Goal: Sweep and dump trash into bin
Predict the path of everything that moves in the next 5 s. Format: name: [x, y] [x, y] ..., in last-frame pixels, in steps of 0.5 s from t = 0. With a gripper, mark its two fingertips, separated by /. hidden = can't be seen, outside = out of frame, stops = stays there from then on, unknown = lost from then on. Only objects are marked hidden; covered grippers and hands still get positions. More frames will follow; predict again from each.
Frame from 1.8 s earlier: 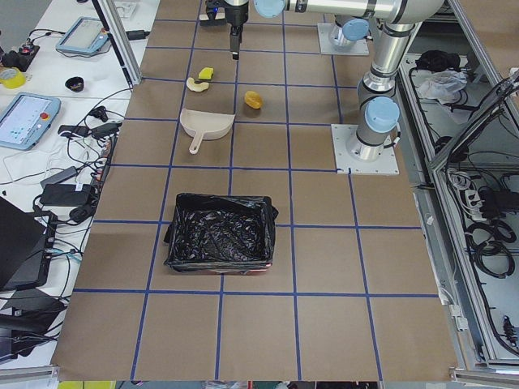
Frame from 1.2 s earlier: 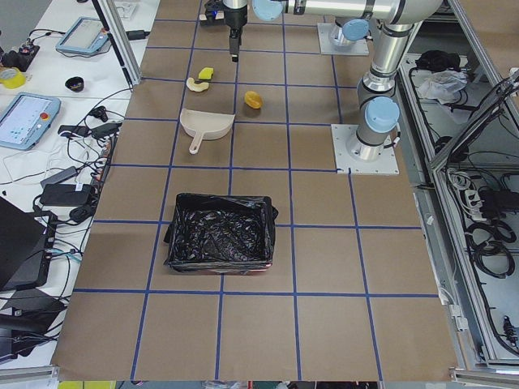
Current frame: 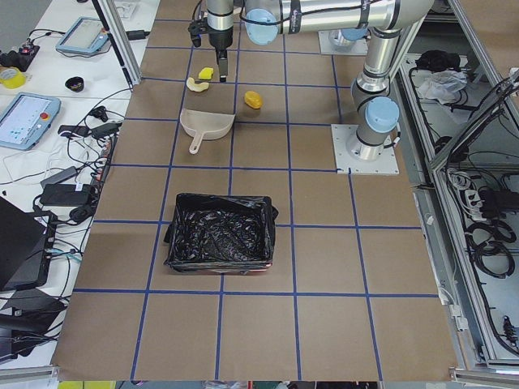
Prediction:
robot's left gripper: [222, 82]/[218, 66] [222, 90]/[210, 75] [230, 108]/[209, 100] [224, 118]/[201, 114] [210, 124]/[188, 122] [194, 129]/[172, 129] [197, 127]/[178, 127] [204, 135]/[188, 134] [204, 141]/[189, 140] [201, 144]/[193, 143] [198, 141]/[191, 141]
robot's right gripper: outside outside [246, 3]/outside [239, 10]/outside [238, 18]/[234, 7] [243, 16]/[239, 6] [244, 17]/[241, 9] [245, 18]/[242, 11] [244, 17]/[243, 13] [244, 16]/[243, 13] [243, 12]/[242, 9]

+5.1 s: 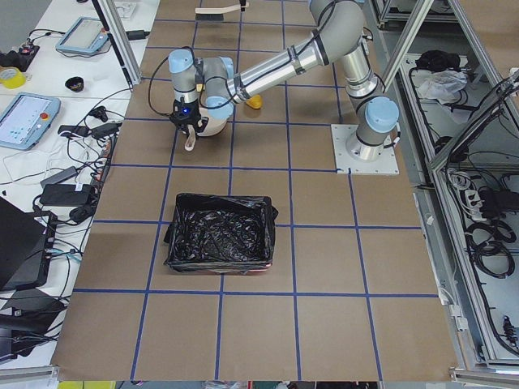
beige dustpan: [201, 124] [198, 119] [196, 114] [197, 108] [198, 104] [195, 104] [191, 104] [192, 101] [196, 97] [200, 93] [200, 98]
hand brush with black bristles: [218, 12] [220, 27] [222, 40] [226, 51] [223, 57] [221, 62] [218, 67] [217, 72] [219, 77] [220, 80] [223, 69]
yellow sponge piece: hidden hidden hidden hidden hidden hidden [204, 83] [203, 85] [203, 88] [203, 91] [202, 95]
robot's left gripper: [197, 139]/[189, 138] [195, 135]/[187, 135] [195, 128]/[187, 128] [195, 122]/[187, 122] [196, 119]/[189, 118] [191, 118]/[184, 117] [186, 118]/[179, 118] [187, 117]/[180, 116] [191, 112]/[184, 111] [194, 105]/[187, 104] [195, 103]/[188, 102]
robot's right gripper: [242, 13]/[242, 10] [244, 29]/[244, 26] [246, 42]/[246, 39] [247, 51]/[247, 48] [248, 58]/[248, 55] [244, 65]/[245, 61] [243, 72]/[244, 69] [244, 79]/[244, 76] [242, 89]/[244, 86] [243, 85]/[244, 82] [248, 69]/[249, 65]

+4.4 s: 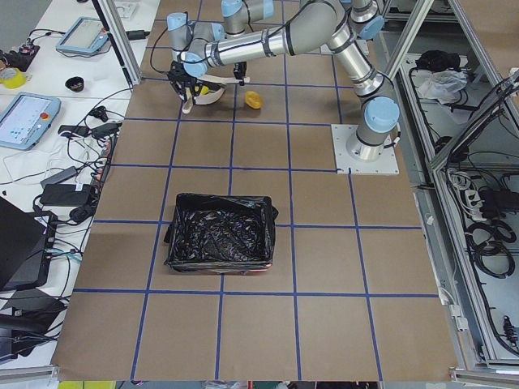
beige dustpan: [200, 92] [200, 97] [201, 102] [204, 109] [216, 119] [229, 129] [244, 127] [258, 121] [254, 120] [249, 113] [246, 106]
hand brush with black bristles: [220, 82] [223, 71] [226, 60] [232, 52] [249, 58] [266, 63] [275, 69] [280, 74] [275, 80] [271, 89] [269, 92]
yellow sponge piece: [203, 90] [202, 95] [202, 99] [205, 105] [217, 116] [229, 126] [243, 125] [258, 120] [253, 119] [248, 112] [245, 104]
curved bread piece: [191, 91] hidden hidden hidden hidden [220, 129] [232, 124] [246, 117] [242, 117] [237, 110] [234, 103]
robot's left gripper: [194, 106]/[187, 105] [195, 102]/[188, 101] [190, 107]/[184, 106] [194, 126]/[186, 125] [217, 143]/[210, 143] [233, 149]/[225, 149] [248, 141]/[240, 142] [263, 134]/[256, 135] [258, 134]/[250, 134] [248, 128]/[240, 128] [246, 117]/[238, 117]
robot's right gripper: [242, 88]/[243, 85] [248, 70]/[249, 66] [247, 59]/[247, 55] [252, 52]/[252, 48] [277, 49]/[277, 45] [291, 61]/[291, 57] [298, 74]/[298, 70] [303, 83]/[304, 80] [298, 92]/[299, 89] [295, 100]/[296, 96] [294, 100]/[295, 96]

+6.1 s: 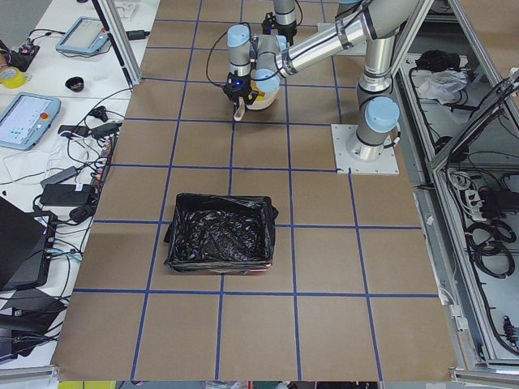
beige dustpan: [253, 97] [242, 105] [232, 113] [228, 125] [230, 142] [233, 159] [230, 194] [227, 228] [228, 256] [227, 265] [218, 257]
hand brush with black bristles: [266, 55] [251, 38] [236, 21] [227, 13] [224, 12] [221, 12] [222, 14] stops
yellow sponge piece: [252, 96] [243, 105] [234, 113] [232, 126] [237, 144] [242, 162] [238, 197] [234, 232] [234, 259] [234, 261] [228, 239]
orange potato-shaped lump: [258, 94] [249, 100] [240, 106] [238, 118] [243, 134] [247, 151] [243, 185] [239, 218] [239, 245] [241, 248] [243, 228]
robot's left gripper: [246, 111]/[239, 110] [236, 120]/[229, 119] [223, 128]/[215, 127] [225, 147]/[216, 146] [232, 172]/[222, 171] [230, 200]/[220, 199] [218, 236]/[207, 236] [215, 273]/[204, 272] [227, 293]/[215, 292] [220, 298]/[208, 298] [206, 277]/[194, 277]
robot's right gripper: [291, 64]/[291, 60] [283, 43]/[283, 39] [263, 25]/[263, 21] [250, 12]/[250, 9] [248, 8]/[248, 5] [246, 16]/[246, 13] [246, 16]/[246, 13] [248, 20]/[248, 17] [246, 19]/[246, 16] [244, 19]/[244, 13] [242, 17]/[242, 10]

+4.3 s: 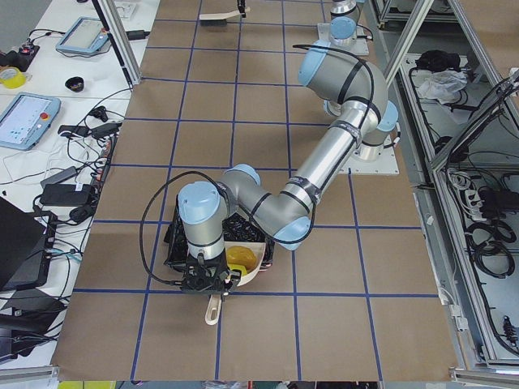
beige dustpan: [230, 268] [222, 260] [213, 252] [216, 245] [218, 234] [213, 198] [208, 162] [201, 145] [194, 139] [188, 133] [185, 126]
yellow sponge piece: [236, 270] [230, 248] [225, 228] hidden hidden hidden [238, 237] stops
orange potato-shaped lump: [241, 257] [242, 236] [243, 217] stops
robot's left gripper: [225, 300]/[213, 300] [211, 287]/[199, 287] [205, 272]/[192, 272] [206, 269]/[193, 269] [203, 248]/[191, 246] [197, 205]/[187, 203] [190, 179]/[180, 176] [185, 162]/[176, 160] [180, 158]/[172, 157] [178, 151]/[170, 151] [181, 142]/[173, 143]
robot's right gripper: [244, 18]/[244, 15] [243, 19]/[243, 12] [240, 13]/[241, 2] [240, 0]/outside outside outside outside stops

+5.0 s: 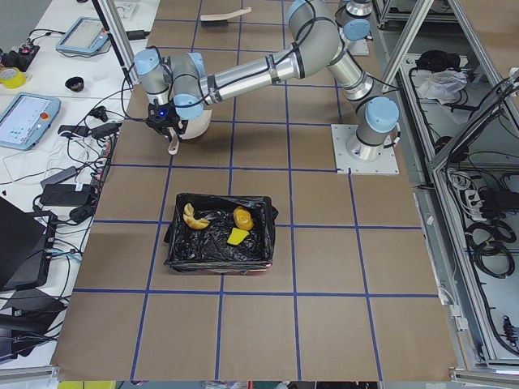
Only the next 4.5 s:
beige dustpan: [185, 126] [193, 125] [202, 124] [205, 125] stops
robot's left gripper: [181, 142]/[173, 143] [191, 142]/[184, 142] [201, 139]/[193, 139] [202, 141]/[194, 141] [205, 140]/[188, 140] [199, 139]/[178, 139] [187, 133]/[162, 129] [180, 124]/[158, 112] [174, 105]/[162, 88] [182, 86]/[180, 69]

